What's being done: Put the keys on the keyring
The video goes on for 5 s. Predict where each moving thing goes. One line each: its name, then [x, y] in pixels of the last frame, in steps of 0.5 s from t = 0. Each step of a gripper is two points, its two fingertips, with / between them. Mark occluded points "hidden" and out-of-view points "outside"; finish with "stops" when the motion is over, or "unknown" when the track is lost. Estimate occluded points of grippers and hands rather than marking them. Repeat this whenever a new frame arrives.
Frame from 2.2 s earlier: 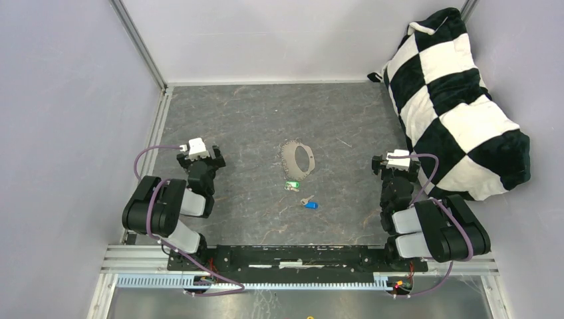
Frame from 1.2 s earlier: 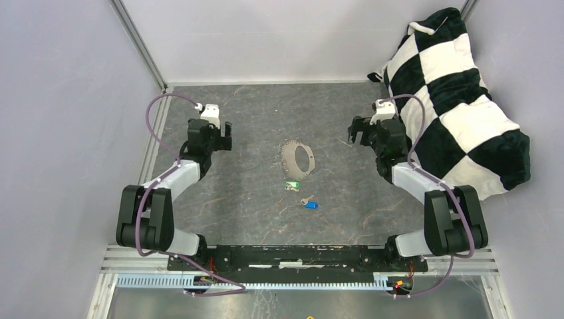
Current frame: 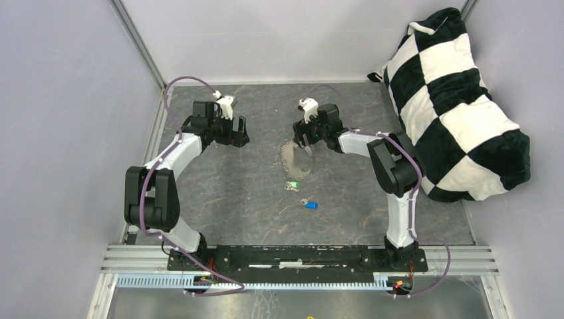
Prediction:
large flat metal keyring: [298, 159] [291, 158] [283, 157] [276, 162] [266, 171] [259, 184] [254, 191] stops
robot's left gripper: [230, 135]/[249, 140] [230, 138]/[247, 143] [232, 141]/[248, 146] [237, 133]/[251, 146] [242, 145]/[247, 163] [248, 158]/[249, 172] [252, 171]/[251, 182] [250, 169]/[250, 180] [249, 168]/[248, 182] [248, 173]/[248, 179] [248, 177]/[248, 177]
robot's right gripper: [295, 139]/[309, 130] [297, 143]/[302, 139] [298, 143]/[298, 143] [291, 146]/[291, 146] [273, 158]/[273, 158] [259, 172]/[259, 172] [253, 174]/[253, 174] stops

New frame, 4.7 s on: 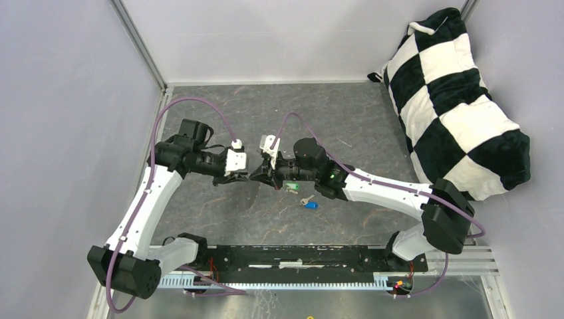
large flat metal keyring: [252, 191] [255, 190] [252, 185] [256, 190] [260, 195] [260, 196] [258, 195] [257, 195] [261, 198] [260, 197] [264, 194]
robot's left gripper: [248, 175]/[248, 179] [248, 177]/[248, 177] [251, 173]/[251, 173] [258, 180]/[258, 180] [258, 182]/[258, 182] [258, 181]/[258, 181] [258, 180]/[258, 180] [258, 180]/[258, 180] [258, 180]/[258, 180] [259, 176]/[258, 180] [257, 170]/[256, 179]
robot's right gripper: [250, 177]/[250, 177] [249, 177]/[249, 177] [254, 181]/[257, 167] [265, 187]/[265, 177] [261, 186]/[261, 176] [258, 184]/[258, 176] [258, 183]/[258, 174] [252, 175]/[253, 167] [255, 175]/[256, 170] [255, 171]/[255, 171] [260, 169]/[260, 169]

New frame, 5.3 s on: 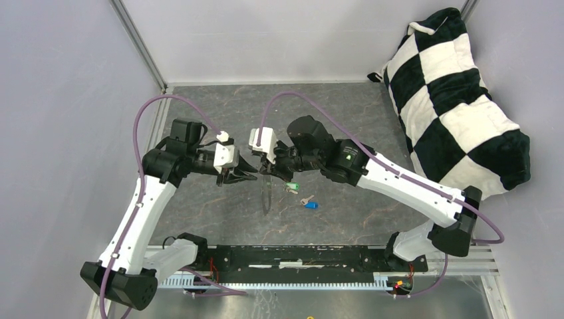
robot's left gripper: [259, 173]/[258, 178] [259, 176]/[259, 176] [260, 179]/[260, 179] [262, 179]/[262, 179] [262, 180]/[262, 180] [262, 181]/[262, 181] [261, 177]/[260, 185] [261, 179]/[261, 183] [261, 182]/[261, 182] [262, 181]/[261, 186] [262, 180]/[260, 191]
robot's right gripper: [260, 171]/[260, 171] [256, 174]/[256, 174] [254, 177]/[255, 169] [277, 188]/[278, 176] [267, 184]/[268, 173] [263, 180]/[263, 178] [266, 173]/[266, 173] [265, 177]/[265, 177] [263, 180]/[263, 180] [272, 187]/[272, 187] [267, 181]/[267, 181]

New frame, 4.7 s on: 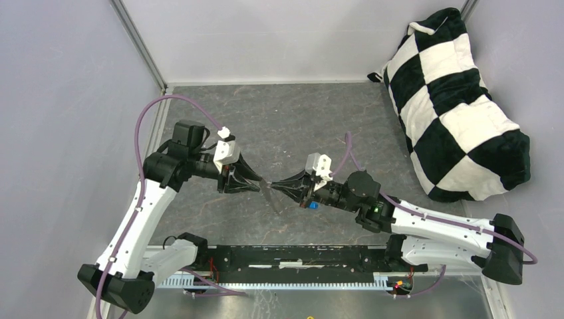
robot's right gripper: [271, 184]/[271, 184] [265, 181]/[265, 181] [263, 182]/[263, 182] [253, 179]/[256, 164] [256, 181]/[256, 172] [256, 185]/[255, 176] [257, 185]/[256, 173] [258, 189]/[257, 178] [255, 185]/[255, 178] [262, 180]/[262, 180] [265, 181]/[265, 181]

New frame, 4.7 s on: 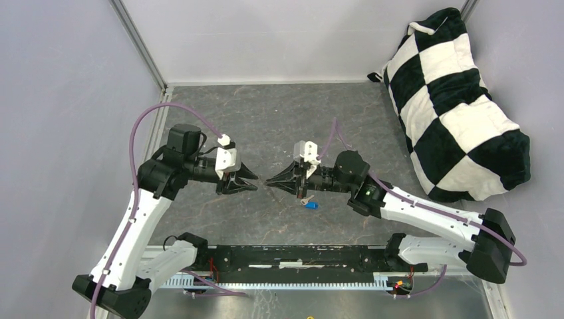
robot's right gripper: [266, 182]/[266, 182] [265, 179]/[265, 179] [261, 181]/[261, 181] [260, 183]/[260, 183] [259, 183]/[259, 183] [256, 186]/[256, 181] [257, 181]/[258, 169] [259, 183]/[258, 177] [258, 182]/[257, 178] [257, 181]/[257, 181] [268, 185]/[268, 185]

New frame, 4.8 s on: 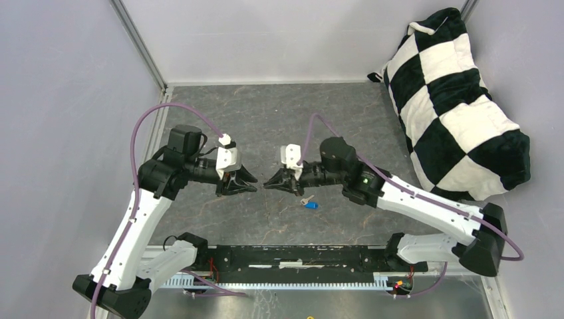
robot's right gripper: [264, 185]/[264, 185] [269, 181]/[269, 181] [269, 179]/[269, 179] [265, 181]/[265, 181] [263, 181]/[263, 181] [254, 168]/[255, 155] [258, 182]/[257, 174] [259, 189]/[257, 180] [256, 184]/[256, 179] [258, 184]/[258, 184] [264, 182]/[264, 182]

